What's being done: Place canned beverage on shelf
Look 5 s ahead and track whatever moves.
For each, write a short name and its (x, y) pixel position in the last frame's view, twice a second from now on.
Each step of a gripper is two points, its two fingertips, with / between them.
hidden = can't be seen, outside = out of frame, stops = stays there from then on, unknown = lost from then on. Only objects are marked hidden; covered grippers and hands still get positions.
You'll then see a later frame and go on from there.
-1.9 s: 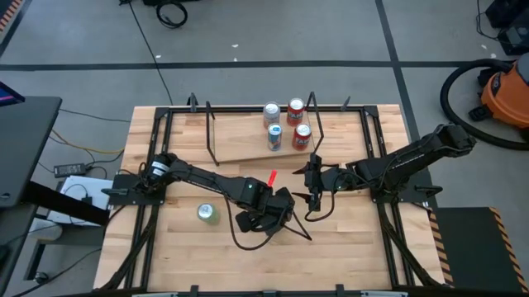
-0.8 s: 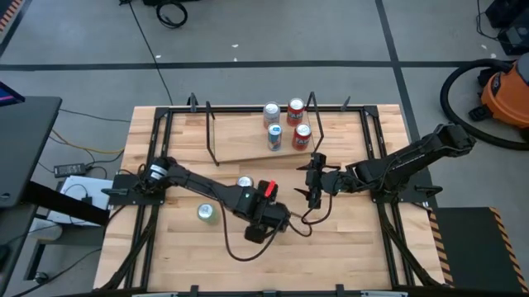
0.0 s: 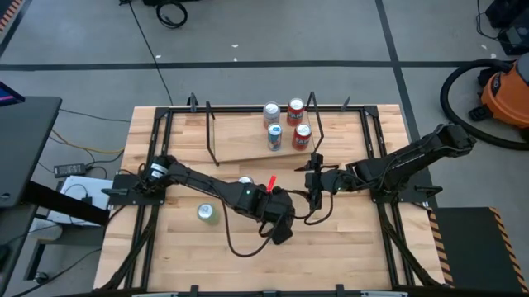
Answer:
dark green soda can: hidden hidden hidden hidden hidden hidden (291, 189) (290, 188) (285, 189) (281, 188) (280, 187)
robot's left gripper: (276, 207)/(285, 224) (281, 204)/(291, 221) (287, 204)/(293, 223) (284, 206)/(291, 225) (281, 202)/(287, 220) (283, 199)/(283, 216) (283, 183)/(283, 198) (286, 186)/(286, 199) (287, 206)/(286, 219) (276, 199)/(275, 209) (259, 173)/(257, 183)
robot's right gripper: (293, 190)/(294, 171) (295, 193)/(295, 173) (295, 193)/(295, 173) (296, 194)/(296, 175) (296, 194)/(296, 175) (296, 194)/(296, 175) (296, 194)/(296, 175) (296, 196)/(296, 177) (287, 196)/(287, 178) (282, 195)/(282, 177) (275, 193)/(275, 171)

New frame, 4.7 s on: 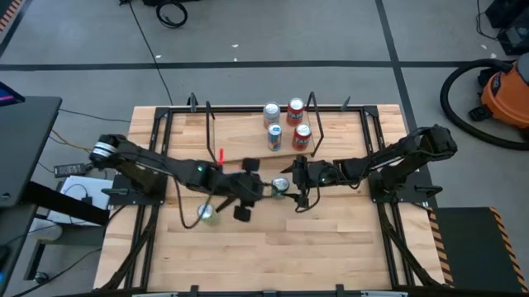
dark green soda can: (280, 188) (280, 187) (279, 186) (279, 182) (278, 185) (271, 171) (259, 153) (242, 133) (244, 129) (246, 125) (247, 122)
robot's left gripper: (269, 186)/(267, 196) (252, 168)/(251, 178) (247, 171)/(246, 182) (247, 173)/(246, 183) (246, 174)/(245, 184) (246, 173)/(245, 183) (245, 170)/(245, 180) (241, 175)/(241, 185) (235, 182)/(235, 192) stops
robot's right gripper: (281, 194)/(281, 173) (274, 191)/(275, 170) (274, 194)/(275, 174) (274, 189)/(274, 172) (272, 192)/(269, 173) (267, 191)/(265, 173) (254, 163)/(254, 144) (234, 142)/(236, 124) (235, 124)/(239, 108) (240, 126)/(242, 111) (242, 124)/(244, 109)

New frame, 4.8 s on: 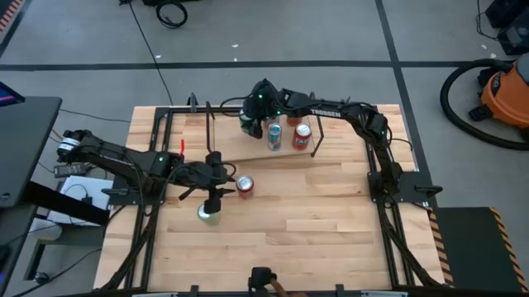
robot's left gripper: (236, 181)/(236, 191) (237, 181)/(237, 190) (237, 181)/(237, 191) (237, 181)/(237, 191) (237, 181)/(237, 191) (236, 181)/(236, 191) (236, 181)/(236, 191) (242, 177)/(242, 193) (248, 175)/(246, 191) (249, 176)/(246, 192) (245, 173)/(251, 186)
robot's right gripper: (241, 126)/(243, 111) (241, 127)/(243, 112) (241, 123)/(244, 107) (241, 122)/(246, 105) (240, 119)/(249, 104) (240, 116)/(249, 100) (243, 138)/(246, 119) (259, 157)/(261, 137) (269, 177)/(270, 157) (271, 183)/(272, 163) (272, 186)/(273, 167)

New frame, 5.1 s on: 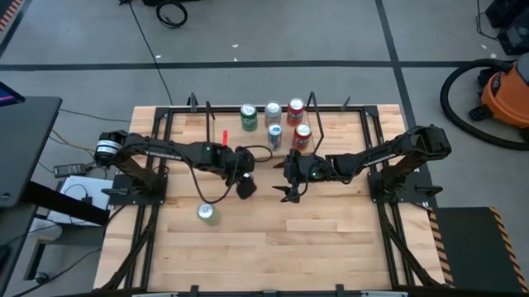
red soda can: (246, 185) (246, 185) (246, 186) (247, 187) (248, 188) (250, 187) (252, 187) (253, 189) (254, 188) (253, 176) (253, 163)
robot's left gripper: (244, 171)/(252, 183) (246, 172)/(254, 186) (255, 174)/(253, 192) (250, 172)/(242, 189) (251, 175)/(242, 191) (247, 175)/(248, 190) (249, 176)/(252, 191) (253, 175)/(255, 194) (254, 179)/(255, 197) (253, 172)/(255, 188) (251, 155)/(254, 170)
robot's right gripper: (272, 186)/(273, 167) (272, 188)/(273, 169) (272, 188)/(273, 168) (272, 188)/(273, 169) (272, 188)/(273, 169) (272, 188)/(273, 169) (272, 188)/(273, 169) (272, 188)/(273, 169) (273, 189)/(274, 169) (281, 190)/(282, 171) (287, 189)/(287, 170)

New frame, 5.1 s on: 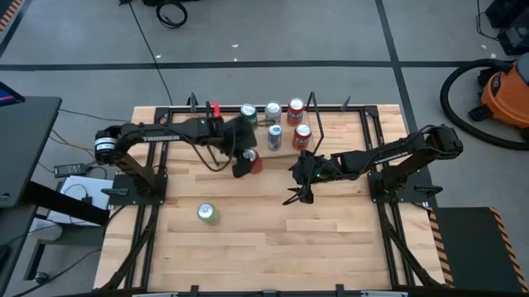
red soda can: (253, 161) (253, 144) (254, 134) (254, 139) stops
robot's left gripper: (251, 151)/(254, 166) (250, 128)/(255, 142) (250, 122)/(255, 135) (252, 128)/(257, 141) (254, 130)/(258, 145) (254, 123)/(258, 142) (250, 134)/(252, 156) (234, 192)/(236, 215) (216, 199)/(219, 222) (216, 198)/(218, 221) (208, 202)/(210, 224)
robot's right gripper: (287, 189)/(288, 170) (285, 189)/(285, 170) (283, 188)/(283, 169) (283, 189)/(284, 170) (283, 189)/(284, 170) (283, 191)/(283, 172) (284, 194)/(284, 175) (284, 198)/(283, 178) stops

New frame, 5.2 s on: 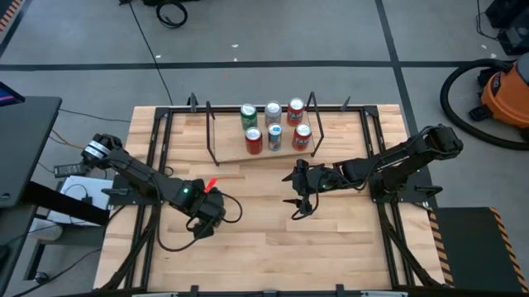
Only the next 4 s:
robot's left gripper: (205, 203)/(208, 222) (205, 197)/(218, 209) (210, 192)/(225, 205) (216, 188)/(217, 210) (223, 188)/(216, 210) (221, 190)/(218, 207) (218, 190)/(229, 203) (221, 188)/(233, 205) (229, 186)/(225, 208)

